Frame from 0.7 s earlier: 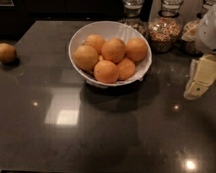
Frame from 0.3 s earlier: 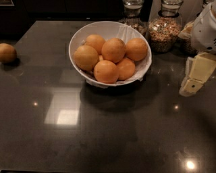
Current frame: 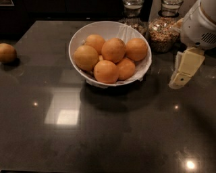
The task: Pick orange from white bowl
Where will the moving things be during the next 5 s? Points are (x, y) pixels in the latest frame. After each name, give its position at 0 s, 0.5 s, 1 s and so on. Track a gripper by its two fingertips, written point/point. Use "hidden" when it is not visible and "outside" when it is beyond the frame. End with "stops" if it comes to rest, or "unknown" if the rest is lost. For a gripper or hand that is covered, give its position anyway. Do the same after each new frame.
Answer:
robot gripper: (174, 86)/(170, 29) (159, 72)/(156, 21) (154, 67)/(152, 18) (153, 66)/(150, 19) (148, 63)/(145, 22) (144, 60)/(141, 26) (141, 57)/(137, 30) (139, 58)/(136, 32) (138, 59)/(134, 35) (137, 60)/(133, 37) (137, 61)/(133, 39)

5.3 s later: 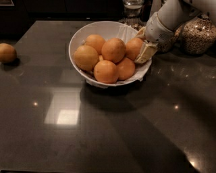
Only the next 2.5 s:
orange: (136, 49) (136, 49) (140, 47) (143, 44) (138, 42) (134, 40)
robot gripper: (137, 62)/(134, 40) (137, 62)/(134, 40) (141, 59)/(138, 37) (145, 57)/(140, 33) (140, 56)/(134, 30) (136, 56)/(129, 27)

